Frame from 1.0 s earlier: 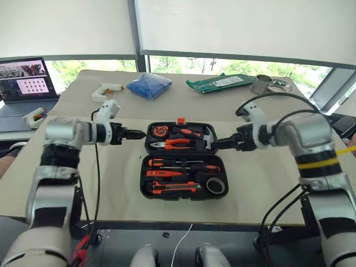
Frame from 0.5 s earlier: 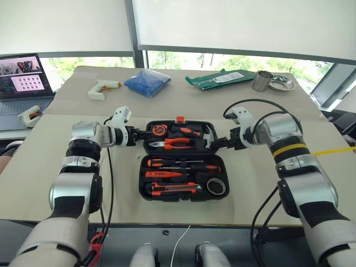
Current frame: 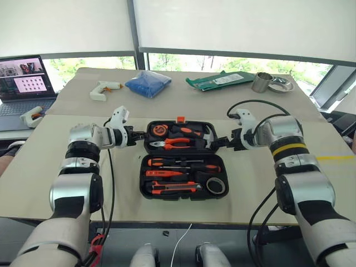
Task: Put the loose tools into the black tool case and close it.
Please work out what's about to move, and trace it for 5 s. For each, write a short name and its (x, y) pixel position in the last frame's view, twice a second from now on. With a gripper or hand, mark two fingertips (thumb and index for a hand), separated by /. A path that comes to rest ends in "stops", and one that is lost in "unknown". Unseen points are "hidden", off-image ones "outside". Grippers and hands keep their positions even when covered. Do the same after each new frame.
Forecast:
black tool case: (184, 161) (184, 161) (185, 166) (187, 171) (188, 175) (188, 176) (182, 162) (179, 153) (178, 153) (177, 153) (174, 152)
left gripper: (149, 135)/(149, 137) (149, 136)/(148, 138) (142, 146)/(144, 150) (136, 157)/(139, 163) (132, 149)/(134, 152) (142, 143)/(142, 145) (145, 151)/(145, 153) (157, 145)/(157, 148) (181, 143)/(180, 145) (190, 153)/(190, 155) (185, 147)/(184, 149)
right gripper: (210, 143)/(211, 146) (210, 141)/(210, 144) (221, 150)/(220, 154) (232, 158)/(230, 164) (240, 180)/(238, 185) (218, 198)/(218, 200) (202, 179)/(202, 181) (205, 169)/(205, 171) (205, 174)/(205, 176) (197, 170)/(197, 172) (194, 169)/(194, 170)

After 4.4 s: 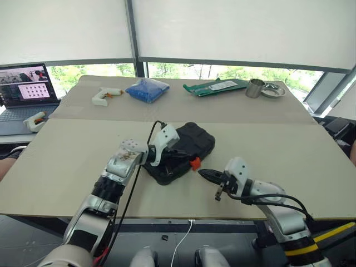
black tool case: (177, 153) (175, 152) (172, 151) (170, 151) (169, 151) (168, 152) (165, 151) (163, 151) (162, 151) stops
left gripper: (191, 154)/(191, 156) (186, 148)/(185, 151) (181, 143)/(180, 145) (175, 139)/(175, 141) (178, 144)/(177, 146) (178, 147)/(177, 149) (176, 148)/(175, 151) (174, 149)/(174, 151) (175, 148)/(175, 151) (177, 147)/(176, 150) (179, 147)/(179, 150)
right gripper: (198, 171)/(198, 172) (194, 169)/(194, 171) (191, 167)/(191, 169) (187, 165)/(187, 167) (186, 165)/(186, 167) (185, 163)/(185, 165) (182, 160)/(182, 162) (180, 161)/(180, 163) (177, 162)/(177, 164) stops
human hand: outside outside outside outside outside (340, 147)/(337, 152) (337, 146)/(335, 152) (333, 145)/(331, 150) outside outside outside

